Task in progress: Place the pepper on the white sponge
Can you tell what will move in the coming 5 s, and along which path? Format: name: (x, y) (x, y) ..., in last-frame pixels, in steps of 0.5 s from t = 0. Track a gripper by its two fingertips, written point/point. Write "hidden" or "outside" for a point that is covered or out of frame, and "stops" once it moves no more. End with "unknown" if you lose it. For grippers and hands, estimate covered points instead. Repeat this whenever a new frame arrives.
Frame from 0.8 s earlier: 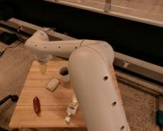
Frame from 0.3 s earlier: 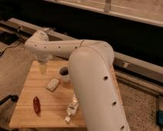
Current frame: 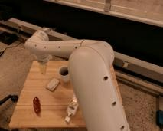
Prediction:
dark red pepper: (37, 105) (37, 105) (37, 105) (37, 105) (37, 105) (37, 105) (37, 105) (37, 105) (37, 105) (39, 104) (42, 99)
robot's right gripper: (51, 61)/(46, 76) (51, 61)/(46, 76) (51, 61)/(46, 76) (51, 61)/(46, 76) (48, 63)/(43, 79) (40, 75)/(32, 92) (35, 90)/(25, 107) (37, 96)/(28, 113) (42, 97)/(31, 112) (41, 101)/(34, 110) (37, 102)/(37, 103)

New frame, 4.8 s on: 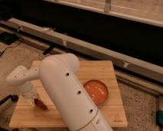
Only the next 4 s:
dark red pepper: (40, 104) (44, 92) (47, 79) (48, 79) (49, 80) (50, 80) (51, 81) (52, 82) (51, 84)
robot's right gripper: (39, 103)/(36, 107) (40, 94)/(39, 94) (43, 80)/(42, 81) (43, 80)/(43, 80) (45, 81)/(44, 82) (48, 82)/(47, 83) (49, 81)/(47, 85) (51, 78)/(44, 89) (51, 77)/(44, 89)

